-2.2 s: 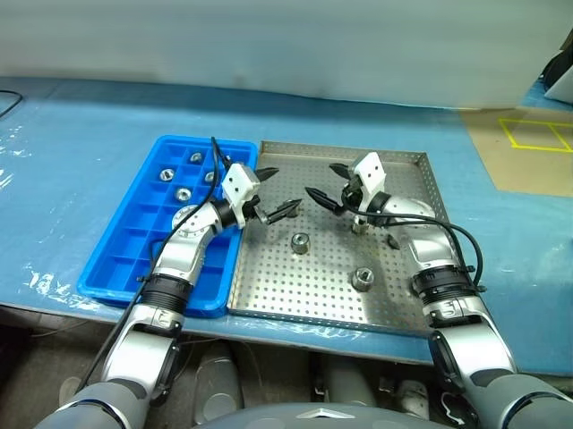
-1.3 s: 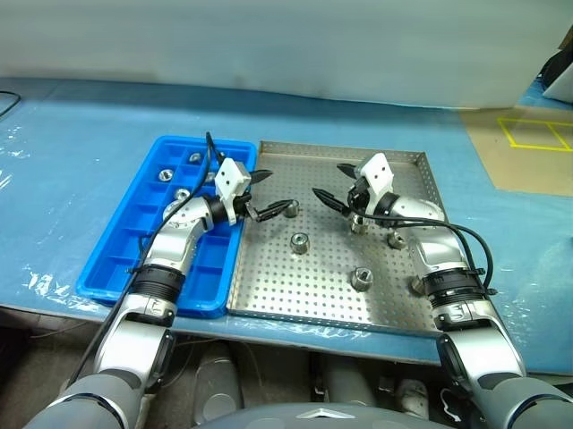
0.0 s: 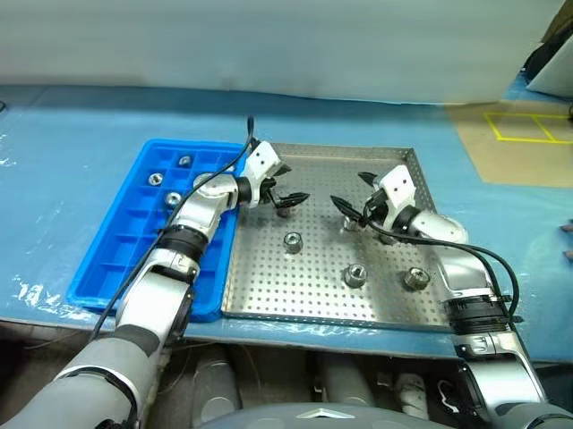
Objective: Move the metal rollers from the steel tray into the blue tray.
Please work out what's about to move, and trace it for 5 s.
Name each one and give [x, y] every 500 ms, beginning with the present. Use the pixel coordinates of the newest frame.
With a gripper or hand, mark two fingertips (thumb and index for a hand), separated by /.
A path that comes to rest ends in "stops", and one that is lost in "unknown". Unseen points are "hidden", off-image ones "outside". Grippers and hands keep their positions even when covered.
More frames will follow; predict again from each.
metal roller: [284, 208] [270, 188] [256, 163] hidden hidden [154, 213] [120, 232] [115, 235] [146, 217] [148, 215] [142, 218]
metal roller: [293, 242] [291, 243] [293, 243] [306, 244] [312, 244] [309, 244] [284, 242] [277, 219] [212, 188] [172, 212] [142, 248]
metal roller: [351, 222] [350, 221] [352, 222] [365, 227] [371, 228] [367, 227] [341, 217] [335, 217] hidden hidden hidden
metal roller: [355, 275] [354, 275] [356, 276] [369, 282] [375, 285] [373, 284] [347, 271] [343, 269] [367, 280] [368, 281] [363, 278]
metal roller: [388, 236] [386, 235] [388, 237] hidden hidden [407, 245] [379, 229] [375, 228] hidden hidden hidden
metal roller: [416, 279] [414, 278] [415, 279] hidden hidden [432, 293] [405, 271] [401, 268] hidden hidden hidden
left gripper: [292, 170]/[310, 195] [276, 163]/[292, 181] [259, 153]/[271, 161] [187, 158]/[202, 156] [173, 172]/[191, 171] [230, 148]/[259, 160] [287, 215]/[297, 244] [289, 209]/[295, 225] [209, 179]/[227, 182] [213, 171]/[236, 177] [242, 167]/[269, 179]
right gripper: [358, 173]/[330, 197] [342, 169]/[317, 193] [320, 165]/[298, 191] [295, 165]/[276, 193] [298, 171]/[279, 199] [330, 174]/[308, 200] [368, 202]/[342, 225] [355, 189]/[328, 213] [269, 176]/[257, 208] [276, 179]/[263, 209] [310, 184]/[291, 211]
human hand: [564, 254]/[560, 228] [563, 252]/[559, 226] [566, 255]/[562, 228] outside outside outside [539, 230]/[533, 206] [543, 233]/[537, 208] outside outside outside

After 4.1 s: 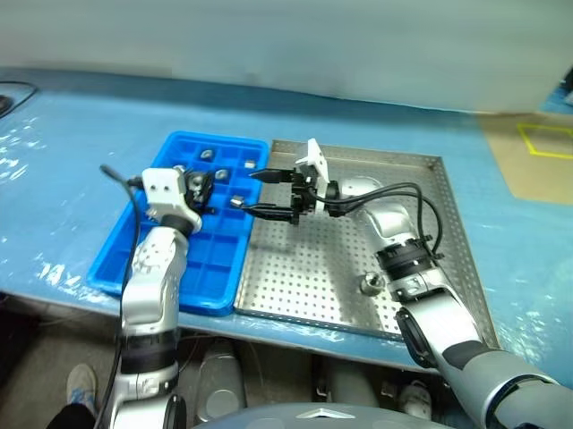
metal roller: [153, 213] [147, 216] [140, 219] [124, 229] [100, 250] [76, 270] [68, 278] [98, 251] hidden [164, 212] hidden
metal roller: [196, 182] [166, 219] [136, 256] [103, 293] [84, 320] [66, 346] [57, 356] [76, 321] hidden hidden [129, 266]
metal roller: hidden hidden hidden [344, 218] [316, 208] [289, 198] [257, 191] [212, 197] [179, 218] [178, 237] [211, 213]
metal roller: [372, 283] [367, 280] [362, 278] [350, 271] [337, 263] [324, 255] [322, 224] [376, 174] [420, 213] stops
metal roller: hidden hidden hidden [383, 229] hidden hidden hidden [361, 220] hidden [426, 245] [414, 240]
metal roller: hidden hidden hidden [409, 272] [392, 261] [374, 251] [368, 246] [391, 256] hidden [451, 294] [440, 287]
left gripper: [189, 173]/[210, 174] [219, 170]/[243, 177] [248, 166]/[275, 180] [286, 164]/[312, 183] [281, 168]/[303, 183] [277, 172]/[294, 183] [265, 175]/[278, 182] [216, 178]/[233, 180] [175, 200]/[195, 198] [175, 219]/[200, 215] [214, 194]/[245, 195]
right gripper: [249, 174]/[240, 207] [283, 180]/[268, 210] [317, 185]/[297, 212] [375, 189]/[346, 209] [373, 190]/[347, 207] [370, 190]/[348, 204] [361, 187]/[340, 200] [324, 172]/[300, 194] [295, 174]/[275, 198] [290, 177]/[271, 202] [325, 174]/[302, 197]
human hand: outside outside outside [561, 191]/[540, 179] [476, 214]/[454, 205] [391, 237]/[368, 232] [328, 231]/[308, 227] [379, 183]/[364, 173] [437, 220]/[414, 200] [448, 220]/[422, 184] outside

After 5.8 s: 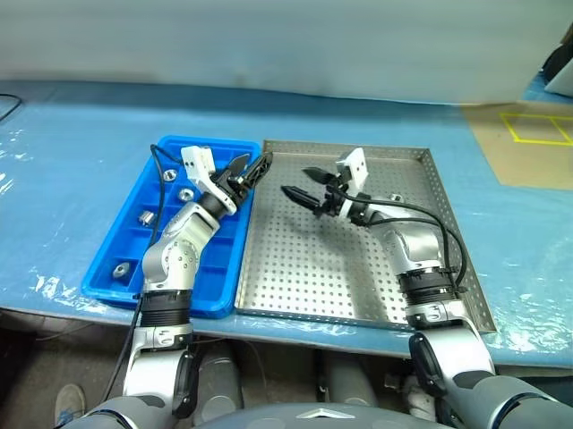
metal roller: [147, 218] [152, 215] [151, 215] [150, 215] hidden [186, 197] [186, 196] [188, 195] hidden hidden hidden
metal roller: [122, 270] [126, 266] [125, 266] [124, 266] hidden [157, 242] [157, 241] [160, 239] hidden hidden hidden
metal roller: [237, 181] [251, 180] [267, 182] [260, 182] [217, 186] [203, 212] [204, 213] [201, 221] [189, 232] [143, 270] [98, 307]
metal roller: [395, 202] [401, 203] [399, 203] [401, 205] [411, 211] [435, 223] [436, 224] [437, 224] [424, 215] [384, 201] [344, 186]
metal roller: hidden hidden hidden hidden [421, 246] [442, 259] [443, 260] [443, 260] [432, 250] [387, 234] [343, 217]
metal roller: hidden hidden hidden hidden [444, 294] [463, 311] [463, 311] [464, 311] [453, 298] [412, 275] [372, 252]
left gripper: [249, 155]/[271, 153] [261, 149]/[281, 145] [265, 147]/[284, 142] [228, 139]/[254, 132] [132, 150]/[174, 145] [88, 176]/[140, 174] [87, 172]/[139, 169] [79, 182]/[132, 175] [182, 144]/[220, 148] [240, 150]/[272, 155] [298, 157]/[324, 161]
right gripper: [303, 170]/[281, 187] [283, 174]/[269, 189] [277, 177]/[266, 188] [259, 176]/[249, 185] [217, 180]/[208, 190] [203, 204]/[194, 215] [204, 206]/[196, 217] [204, 208]/[196, 222] [245, 174]/[237, 193] [328, 193]/[311, 204] [410, 212]/[384, 216]

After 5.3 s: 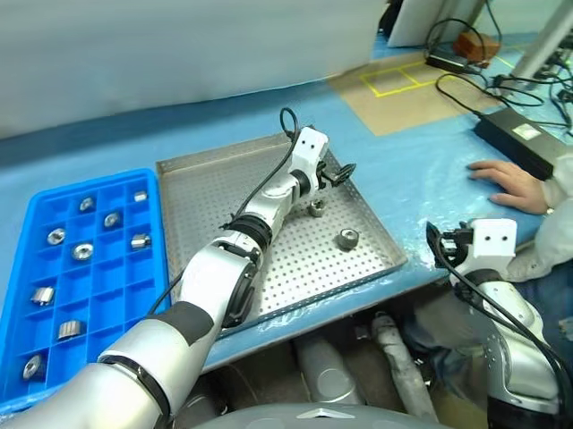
metal roller: [43, 295] [31, 313] [34, 315] [32, 317] [118, 242] hidden hidden [154, 211] [125, 229] [83, 262] [44, 298]
metal roller: [34, 367] [26, 387] [30, 390] [29, 393] [100, 302] hidden hidden [129, 261] [102, 285] [68, 326] [37, 369]
metal roller: [71, 330] [63, 345] [67, 348] [66, 350] hidden hidden hidden hidden [133, 268] [104, 296] [73, 331]
metal roller: [321, 177] [289, 176] [289, 178] [288, 149] [229, 141] [206, 176] [206, 201] hidden [176, 234] [147, 254] [113, 279]
metal roller: [317, 207] [305, 203] [308, 203] [308, 203] hidden [440, 251] [425, 243] hidden [378, 223] [349, 214] [316, 206]
metal roller: [347, 239] [336, 231] [339, 232] [340, 232] hidden [464, 300] [449, 292] hidden [406, 264] [380, 250] [348, 237]
left gripper: [333, 161]/[355, 165] [285, 164]/[304, 164] [283, 174]/[297, 179] [281, 149]/[297, 151] [220, 143]/[242, 142] [196, 179]/[220, 179] [196, 200]/[220, 203] [229, 176]/[257, 187] [285, 171]/[310, 188] [306, 180]/[330, 196] [308, 187]/[333, 199]
right gripper: [459, 223]/[428, 223] [444, 220]/[413, 221] [439, 220]/[407, 222] [384, 188]/[358, 195] [295, 162]/[278, 176] [266, 170]/[254, 187] [268, 176]/[256, 193] [308, 175]/[291, 191] [376, 180]/[352, 191] [410, 199]/[382, 208] [426, 210]/[397, 218]
human hand: [491, 198]/[471, 174] [469, 182]/[447, 162] [471, 182]/[449, 162] [472, 182]/[450, 161] outside outside outside outside [571, 255]/[562, 234] [538, 232]/[519, 205] [489, 195]/[468, 173]

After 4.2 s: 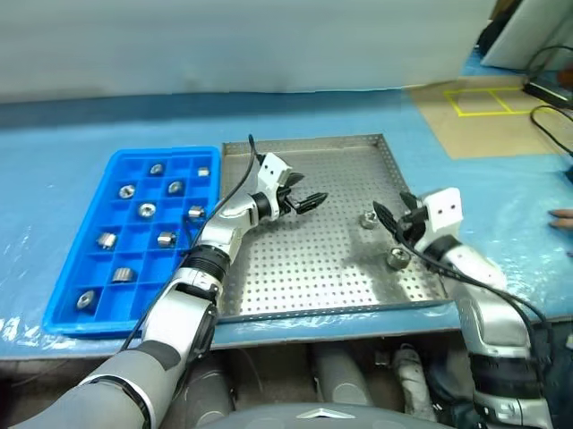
metal roller: [107, 240] [67, 276] [41, 300] [70, 276] [98, 253] [136, 226] [166, 209] [154, 212] [150, 214] [152, 213] [127, 228]
metal roller: [87, 300] [56, 343] [35, 372] [58, 344] [81, 315] [107, 286] hidden hidden hidden hidden [105, 283]
metal roller: [124, 275] [92, 310] [71, 333] [95, 310] [118, 287] [142, 264] hidden [164, 246] [160, 248] [162, 247] [141, 261]
metal roller: [167, 240] [133, 264] [107, 284] hidden hidden hidden [218, 218] [207, 220] [204, 221] [204, 220] [183, 230]
metal roller: [369, 220] [336, 211] [305, 200] [281, 180] [256, 161] [228, 161] [201, 233] [189, 249] [182, 259] hidden hidden
metal roller: [398, 258] [367, 245] [342, 234] hidden hidden hidden [449, 287] [437, 280] [434, 278] [434, 278] [411, 264]
left gripper: [304, 176]/[328, 195] [307, 183]/[331, 197] [303, 186]/[328, 196] [276, 171]/[300, 177] [249, 156]/[272, 159] [219, 159]/[241, 161] [195, 229]/[211, 239] [185, 243]/[200, 258] [191, 246]/[205, 264] [256, 218]/[275, 246] [329, 195]/[344, 228]
right gripper: [400, 192]/[373, 202] [417, 204]/[388, 212] [422, 209]/[393, 217] [383, 193]/[358, 203] [345, 176]/[324, 190] [313, 161]/[295, 177] [292, 164]/[276, 182] [291, 167]/[274, 184] [292, 169]/[275, 185] [314, 171]/[296, 187] [397, 193]/[376, 205]
human hand: [568, 254]/[550, 223] [518, 217]/[498, 192] [485, 192]/[464, 171] [518, 215]/[498, 191] [550, 238]/[531, 210] outside outside outside outside outside outside

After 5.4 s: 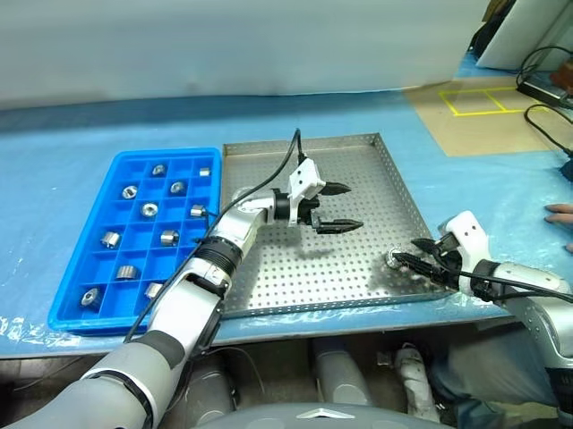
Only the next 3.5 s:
metal roller: [110, 240] [99, 248] [140, 221] [173, 203] hidden [167, 206] [133, 221] [130, 223]
metal roller: [90, 298] [81, 308] hidden hidden hidden hidden [109, 273] [107, 276]
metal roller: [127, 273] [118, 281] hidden [180, 237] [179, 237] hidden hidden [142, 256]
metal roller: [169, 238] [160, 243] [195, 226] [222, 215] [221, 214] [217, 215] hidden hidden
metal roller: [155, 291] [147, 298] [178, 277] [202, 262] [201, 262] [196, 261] hidden hidden
metal roller: [395, 258] [378, 242] [294, 200] [244, 208] [234, 243] [234, 245] [209, 254] [207, 255]
left gripper: [351, 189]/[364, 224] [327, 178]/[343, 209] [234, 187]/[256, 214] [190, 199]/[219, 222] [195, 195]/[225, 218] [228, 182]/[252, 209] [270, 176]/[292, 202] [278, 179]/[299, 206]
right gripper: [411, 240]/[393, 255] [382, 231]/[373, 240] [298, 189]/[291, 198] [244, 197]/[239, 207] [233, 231]/[229, 243] [261, 197]/[253, 218] [328, 202]/[311, 217] [333, 180]/[308, 196]
human hand: [566, 247]/[545, 218] [554, 238]/[533, 210] outside outside outside outside outside outside

